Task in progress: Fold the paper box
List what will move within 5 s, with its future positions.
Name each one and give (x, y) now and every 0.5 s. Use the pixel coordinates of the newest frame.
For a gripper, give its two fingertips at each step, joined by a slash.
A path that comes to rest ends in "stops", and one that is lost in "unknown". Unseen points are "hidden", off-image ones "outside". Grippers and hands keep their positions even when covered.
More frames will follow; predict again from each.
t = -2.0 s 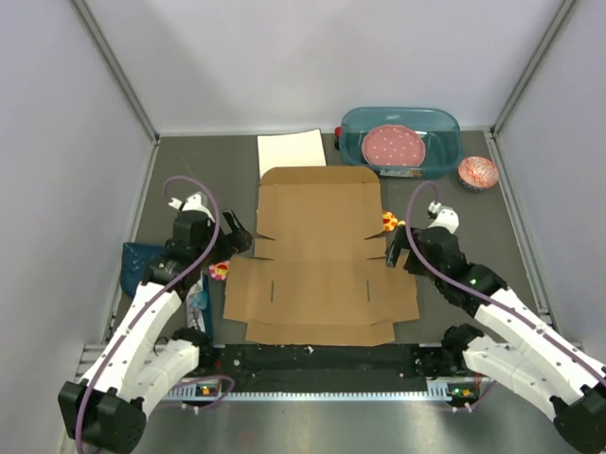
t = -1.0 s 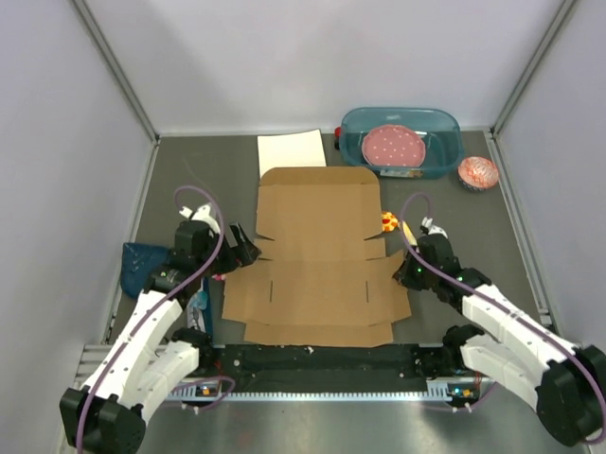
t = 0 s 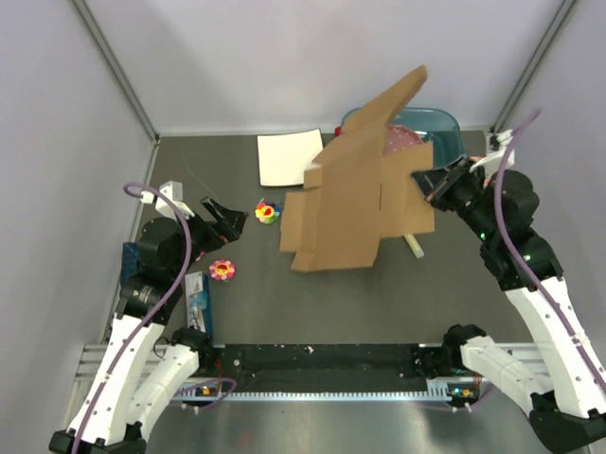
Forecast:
brown cardboard box blank: (355, 189) (369, 142) (339, 191) (339, 194) (339, 194) (339, 194) (336, 189) (364, 197) (365, 230) (367, 239) (367, 240)
robot's left gripper: (220, 222)/(245, 212) (226, 230)/(250, 220) (237, 247)/(258, 237) (235, 277)/(251, 261) (242, 264)/(260, 247) (255, 244)/(268, 232) (265, 237)/(265, 237) (276, 187)/(276, 187) (269, 195)/(282, 196) (252, 243)/(273, 232) (277, 266)/(295, 254)
robot's right gripper: (414, 172)/(414, 172) (430, 160)/(430, 160) (398, 194)/(405, 213) (401, 210)/(417, 221) (398, 222)/(415, 228) (397, 225)/(416, 231) (396, 226)/(415, 232) (401, 199)/(419, 199) (397, 223)/(413, 221) (397, 229)/(414, 227) (390, 232)/(408, 231)

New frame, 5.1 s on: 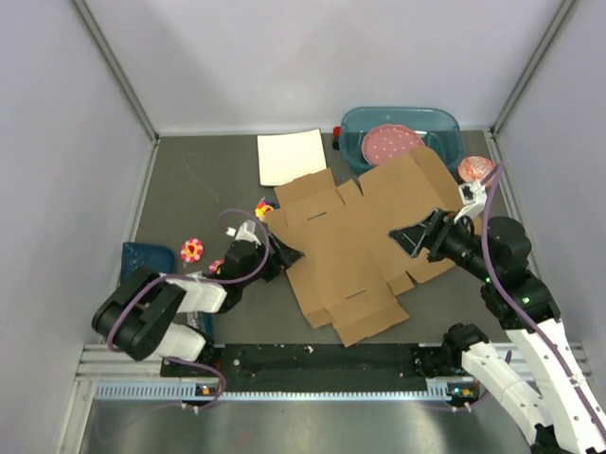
brown cardboard box blank: (367, 240) (364, 219) (354, 162) (375, 207) (385, 229) (372, 236) (358, 243) stops
robot's left gripper: (288, 264)/(302, 254) (297, 262)/(297, 262) (300, 166)/(300, 166) (294, 212)/(294, 212) (314, 208)/(314, 208) (293, 199)/(300, 201) (252, 202)/(282, 196) (268, 298)/(289, 278) (266, 317)/(291, 302) (278, 303)/(293, 289) (298, 292)/(300, 289)
robot's right gripper: (390, 231)/(408, 231) (390, 230)/(408, 230) (396, 224)/(413, 217) (403, 250)/(413, 226) (402, 262)/(410, 235) (391, 262)/(401, 240) (387, 260)/(399, 240) (380, 261)/(392, 245) stops

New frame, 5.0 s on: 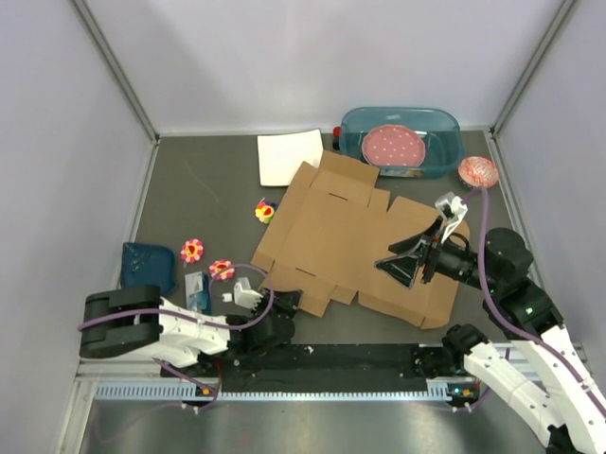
brown cardboard box blank: (355, 244) (311, 205) (300, 155) (342, 130) (372, 203) (372, 252) (354, 265) (337, 278) (337, 283) (323, 288) (318, 299)
robot's left gripper: (299, 292)/(300, 290) (268, 255)/(268, 255) (254, 144)/(254, 144) (297, 153)/(297, 153) (311, 188)/(311, 188) (302, 194)/(302, 194) (259, 199)/(259, 199) (266, 231)/(266, 231) (284, 226)/(284, 226) (281, 222)/(281, 222) (278, 228)/(278, 228)
robot's right gripper: (375, 261)/(388, 246) (382, 254)/(395, 238) (400, 230)/(412, 211) (413, 249)/(421, 223) (430, 278)/(430, 241) (407, 276)/(409, 246) (390, 249)/(404, 233) (382, 235)/(401, 227) (371, 214)/(395, 204) (354, 196)/(377, 184) (337, 198)/(357, 186)

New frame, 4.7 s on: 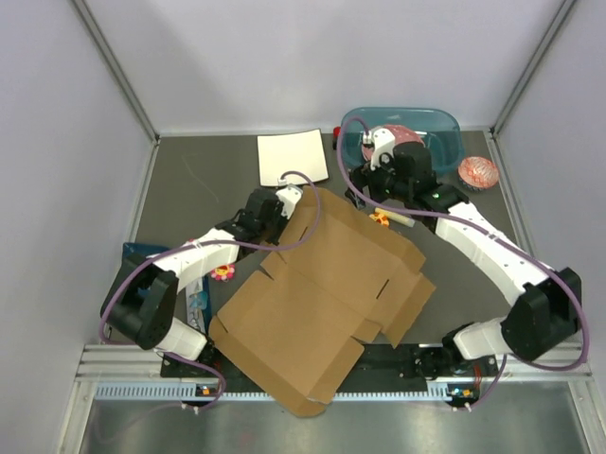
brown cardboard box blank: (319, 298) (316, 300) (316, 300) (322, 298) (331, 289) (331, 295) (330, 280) (336, 287) (335, 292) (333, 296) (332, 299)
robot's left gripper: (278, 227)/(278, 227) (276, 229)/(276, 229) (276, 230)/(276, 230) (278, 230)/(278, 230) (288, 224)/(290, 225) (286, 229)/(289, 230) (278, 224)/(291, 226) (261, 218)/(279, 218) (272, 225)/(281, 225) (288, 253)/(292, 253) (288, 252)/(294, 251)
robot's right gripper: (346, 193)/(368, 180) (331, 202)/(350, 190) (334, 212)/(346, 204) (335, 209)/(336, 209) (345, 201)/(345, 201) (347, 207)/(347, 207) (355, 194)/(355, 194) (353, 205)/(353, 205) (355, 209)/(355, 209) (355, 213)/(355, 213) (352, 216)/(352, 216)

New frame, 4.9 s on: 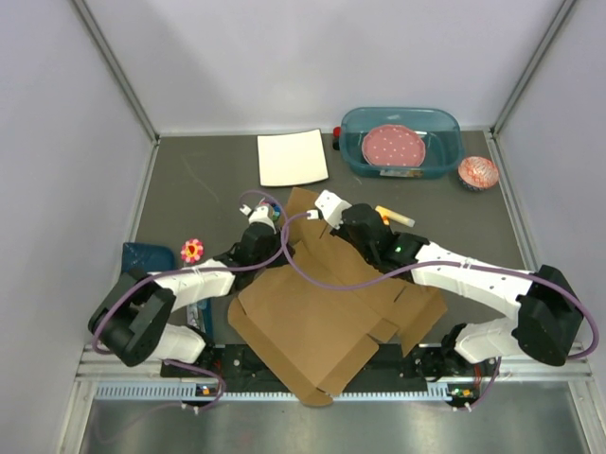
brown cardboard box blank: (331, 299) (333, 303) (334, 304) (347, 302) (352, 304) (352, 305) (352, 305) (354, 305) (349, 295) (347, 286) (348, 287)
robot's left gripper: (286, 251)/(293, 250) (304, 258)/(309, 258) (308, 258)/(317, 261) (273, 230)/(287, 229) (265, 221)/(277, 218) (304, 213)/(309, 213) (322, 222)/(326, 222) (280, 211)/(291, 209) (264, 230)/(277, 227) (259, 228)/(272, 226) (264, 227)/(282, 226)
robot's right gripper: (352, 216)/(352, 216) (352, 217)/(352, 217) (350, 220)/(350, 220) (353, 217)/(353, 217) (358, 222)/(358, 222) (359, 224)/(359, 224) (358, 225)/(358, 225) (360, 226)/(360, 226) (346, 221)/(346, 221) (340, 218)/(340, 218) (345, 222)/(345, 222)

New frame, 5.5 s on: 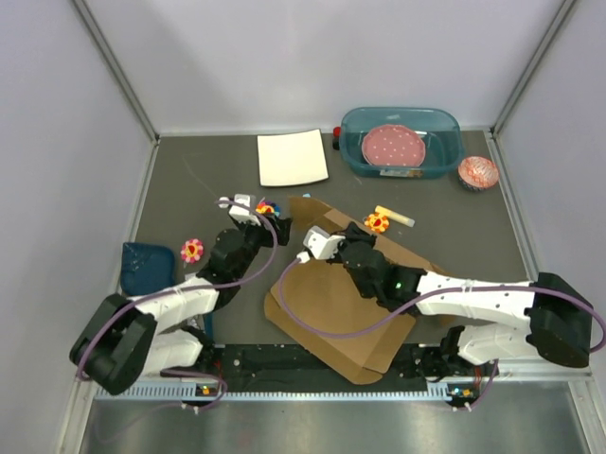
brown cardboard box blank: (350, 290) (350, 290) (350, 290) (347, 295) (342, 299) (339, 298) (349, 303) (353, 307) (357, 308) (361, 306) (365, 305)
robot's left gripper: (267, 214)/(290, 216) (279, 206)/(298, 213) (298, 205)/(302, 208) (298, 217)/(298, 217) (294, 219)/(294, 219) (298, 214)/(298, 214) (306, 224)/(306, 224) (313, 233)/(313, 233) (320, 238)/(320, 238) (326, 243)/(326, 243) (315, 241)/(315, 241)
robot's right gripper: (351, 223)/(351, 223) (351, 224)/(351, 224) (351, 223)/(351, 223) (353, 220)/(353, 220) (352, 220)/(352, 220) (355, 216)/(355, 216) (360, 217)/(360, 217) (365, 224)/(365, 224) (369, 226)/(369, 226) (373, 228)/(373, 228) (362, 222)/(362, 222)

